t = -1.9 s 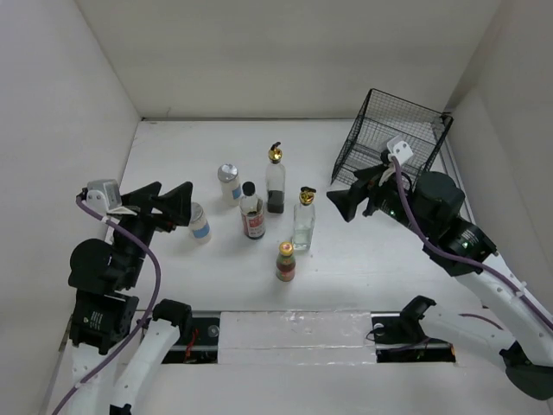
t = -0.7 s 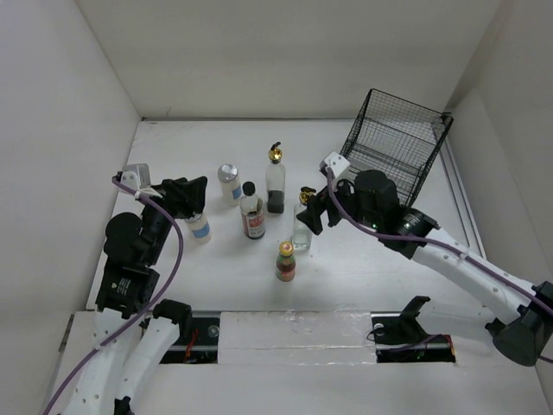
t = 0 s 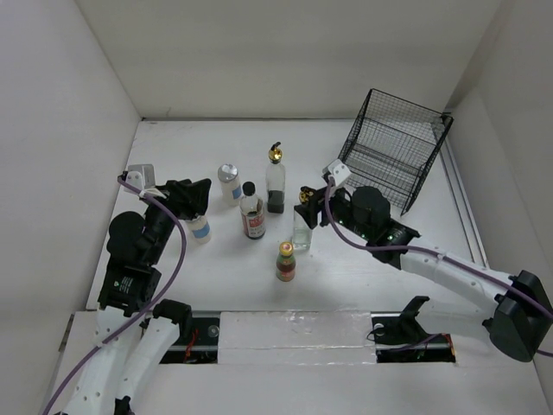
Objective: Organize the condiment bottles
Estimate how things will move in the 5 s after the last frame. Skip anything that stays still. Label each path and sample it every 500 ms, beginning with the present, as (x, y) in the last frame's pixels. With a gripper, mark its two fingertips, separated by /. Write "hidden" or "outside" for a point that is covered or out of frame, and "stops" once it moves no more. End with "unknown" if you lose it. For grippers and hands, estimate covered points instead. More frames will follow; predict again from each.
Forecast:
clear glass bottle with gold spout: (304, 221) (310, 219) (338, 151) (378, 93) (397, 74) (397, 77) (397, 81) (379, 113) stops
right gripper: (295, 208)/(305, 195) (305, 202)/(316, 195) (336, 128)/(350, 124) (379, 62)/(394, 59) (401, 44)/(416, 42) (399, 50)/(414, 46) (397, 56)/(412, 51) (382, 89)/(396, 84) (377, 94)/(393, 85) (373, 92)/(390, 79) (374, 87)/(393, 73)

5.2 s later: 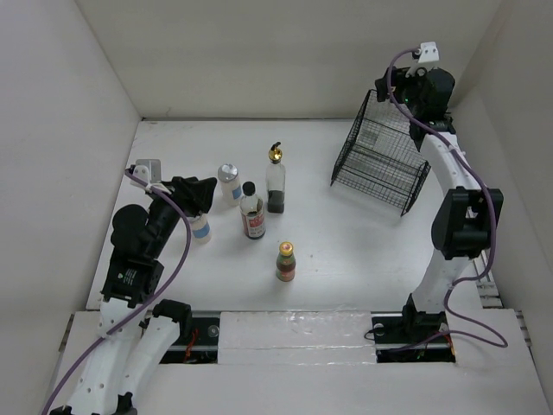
gold-spout bottle with dark liquid: (276, 181) (276, 181) (276, 181) (276, 181) (276, 180) (277, 176) (363, 132) (434, 105) (429, 92) (434, 91) (428, 98)
right gripper: (375, 83)/(397, 69) (361, 87)/(380, 75) (310, 138)/(324, 123) (278, 166)/(289, 146) (264, 167)/(274, 149) (265, 159)/(276, 149) (351, 97)/(367, 89) (426, 60)/(444, 55) (429, 59)/(447, 52) (430, 54)/(448, 48) (425, 65)/(443, 59)

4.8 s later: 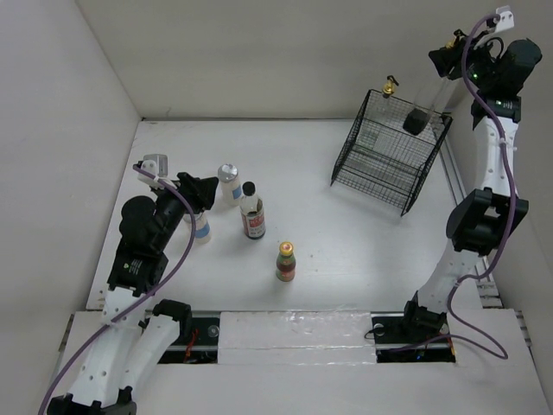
gold-spout bottle with dark liquid: (432, 89) (421, 112) (420, 117) (416, 124) (412, 131) stops
left gripper: (218, 178)/(198, 179) (218, 178)/(198, 179) (218, 179)/(198, 179) (218, 179)/(197, 179) (218, 180)/(197, 179) (218, 180)/(197, 179) (217, 180)/(196, 179) (213, 179)/(193, 179) (208, 178)/(189, 180) stops
right gripper: (429, 54)/(447, 48) (420, 83)/(436, 76) (420, 89)/(435, 81) (417, 97)/(433, 89) (414, 105)/(430, 95) (407, 101)/(430, 83) (413, 84)/(440, 65) (376, 87)/(395, 76) (290, 172)/(302, 151) (246, 205)/(252, 183) (237, 196)/(244, 183)

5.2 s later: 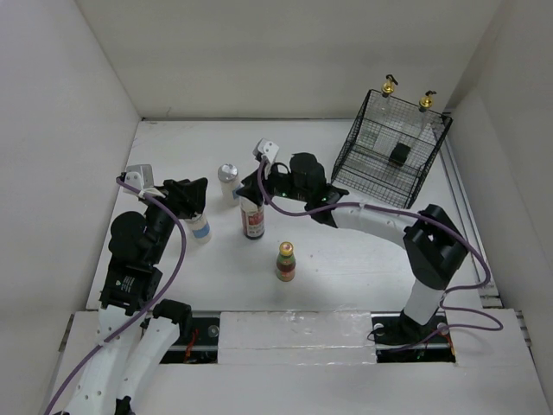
red-label bottle with black cap: (251, 212) (296, 150) (369, 111) (383, 114) (381, 115) (375, 126) (369, 137) stops
right gripper: (236, 192)/(244, 182) (290, 119)/(301, 110) (368, 67)/(383, 61) (383, 70)/(400, 65) (381, 73)/(397, 69) (375, 87)/(392, 82) (369, 102)/(387, 98) (367, 102)/(389, 96) (375, 87)/(399, 81) (308, 190)/(322, 172) (286, 251)/(299, 227)

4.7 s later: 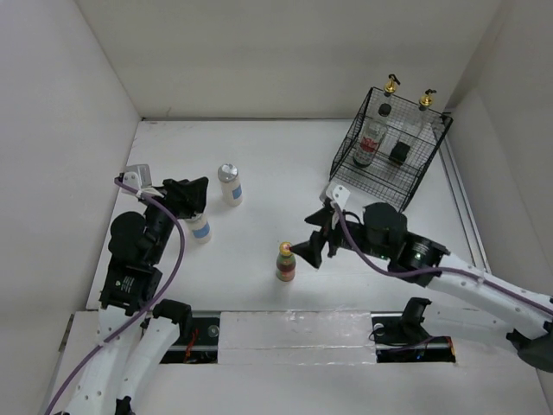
small sauce bottle with yellow cap: (286, 262) (286, 262) (286, 262) (330, 216) (399, 155) (417, 148) (415, 137) (410, 146) (402, 157) (399, 160) (398, 160)
right gripper: (290, 249)/(305, 220) (284, 252)/(296, 231) (277, 254)/(287, 242) (323, 207)/(337, 199) (396, 139)/(413, 137) (415, 128)/(432, 129) (414, 118)/(431, 119) (408, 128)/(425, 129) (400, 138)/(417, 139) (397, 138)/(417, 134) (335, 152)/(353, 141)

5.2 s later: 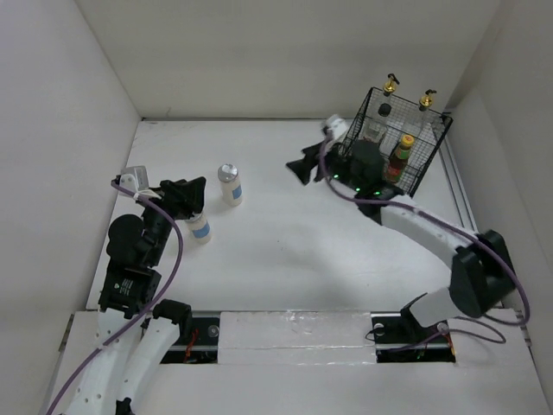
blue-label shaker with silver lid: (230, 185) (230, 185) (230, 185) (276, 172) (360, 139) (362, 148) (360, 157) stops
blue-label shaker with silver lid: (198, 223) (198, 223) (198, 223) (198, 223) (198, 223) (198, 223) (198, 223) (198, 223) (198, 223) (196, 223) (223, 212)
left gripper: (205, 178)/(184, 180) (203, 177)/(182, 180) (203, 177)/(182, 180) (204, 177)/(183, 180) (206, 178)/(185, 180) (206, 177)/(186, 180) (207, 177)/(187, 180) (207, 177)/(187, 180) (196, 176)/(176, 181) (184, 175)/(165, 183) (187, 175)/(170, 183)
right gripper: (287, 165)/(302, 150) (231, 187)/(241, 167) (221, 187)/(231, 170) (265, 172)/(283, 158) (345, 133)/(370, 134) (350, 142)/(373, 144) (348, 152)/(372, 153) (347, 144)/(374, 139) (243, 206)/(258, 180) (190, 228)/(200, 207) (212, 212)/(229, 193)

